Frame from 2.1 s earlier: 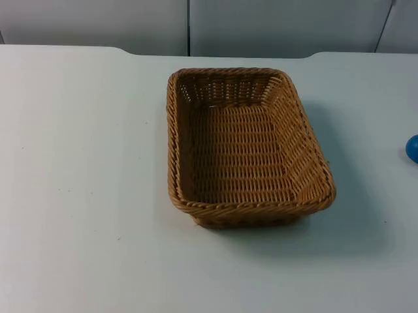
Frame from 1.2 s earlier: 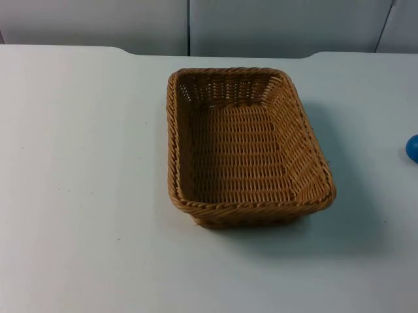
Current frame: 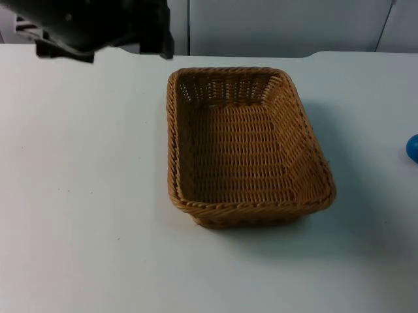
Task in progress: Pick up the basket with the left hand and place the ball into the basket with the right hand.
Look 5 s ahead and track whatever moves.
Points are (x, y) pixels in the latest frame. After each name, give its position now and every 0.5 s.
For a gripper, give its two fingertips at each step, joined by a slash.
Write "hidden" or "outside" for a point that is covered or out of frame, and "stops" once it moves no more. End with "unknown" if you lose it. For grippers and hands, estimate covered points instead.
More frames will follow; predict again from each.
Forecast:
brown wicker basket: (244, 149) (244, 149) (244, 149) (247, 156) (222, 129) (186, 81) (180, 49) (179, 55) (179, 65) (176, 70) (175, 71)
robot's left gripper: (103, 56)/(166, 53) (140, 117)/(197, 111) (164, 136)/(218, 131) (189, 141)/(197, 140) (182, 133)/(189, 132) (122, 67)/(129, 65) (120, 29)/(127, 26) (120, 36)/(127, 33) (120, 44)/(127, 41) (118, 47)/(125, 44) (118, 47)/(125, 45)
robot's right gripper: outside outside outside outside outside outside outside outside (416, 102)/outside (398, 133)/outside (403, 140)/outside

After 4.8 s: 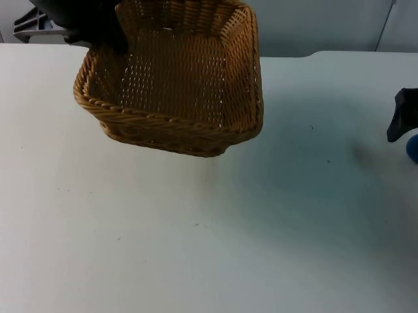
brown wicker basket: (175, 71) (174, 72) (174, 73) (173, 73) (172, 75) (172, 76) (178, 59) (186, 37) (190, 23) stops
blue ball: (417, 149) (417, 149) hidden hidden (417, 130) hidden hidden hidden hidden (175, 43) (152, 69)
robot's left gripper: (118, 47)/(125, 45) (117, 47)/(125, 45) (117, 47)/(124, 45) (116, 48)/(123, 45) (116, 49)/(123, 46) (116, 49)/(123, 47) (119, 48)/(127, 45) (126, 24)/(132, 19) stops
robot's right gripper: (401, 139)/outside (408, 147)/outside (410, 147)/outside outside outside (341, 1)/(366, 4) outside outside outside outside outside

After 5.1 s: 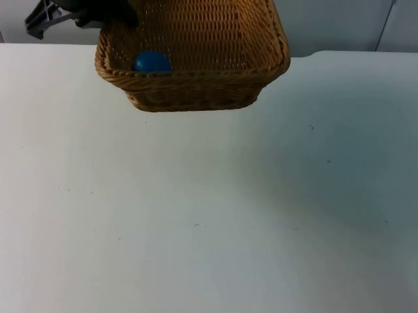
brown wicker basket: (190, 24) (189, 26) (183, 44) (191, 101) (200, 157) (202, 154) (201, 149) (196, 150) (191, 154) stops
blue ball: (152, 68) (165, 71) (165, 85) (204, 144) (244, 203) (240, 208) (240, 206) (229, 205) (212, 205) (175, 201) (154, 200)
robot's left gripper: (128, 22)/(134, 17) (128, 24)/(134, 19) (123, 32)/(130, 28) (132, 82)/(139, 79) (143, 144)/(149, 141) (144, 139)/(151, 137) (142, 137)/(148, 135) (141, 137)/(147, 135) (127, 140)/(151, 130) (111, 156)/(164, 138) (3, 34)/(77, 37)

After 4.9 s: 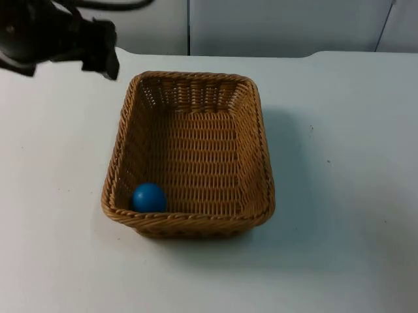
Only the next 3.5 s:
blue ball: (149, 200) (176, 202) (161, 200) stops
robot's left gripper: (39, 68)/(106, 71) outside outside outside stops

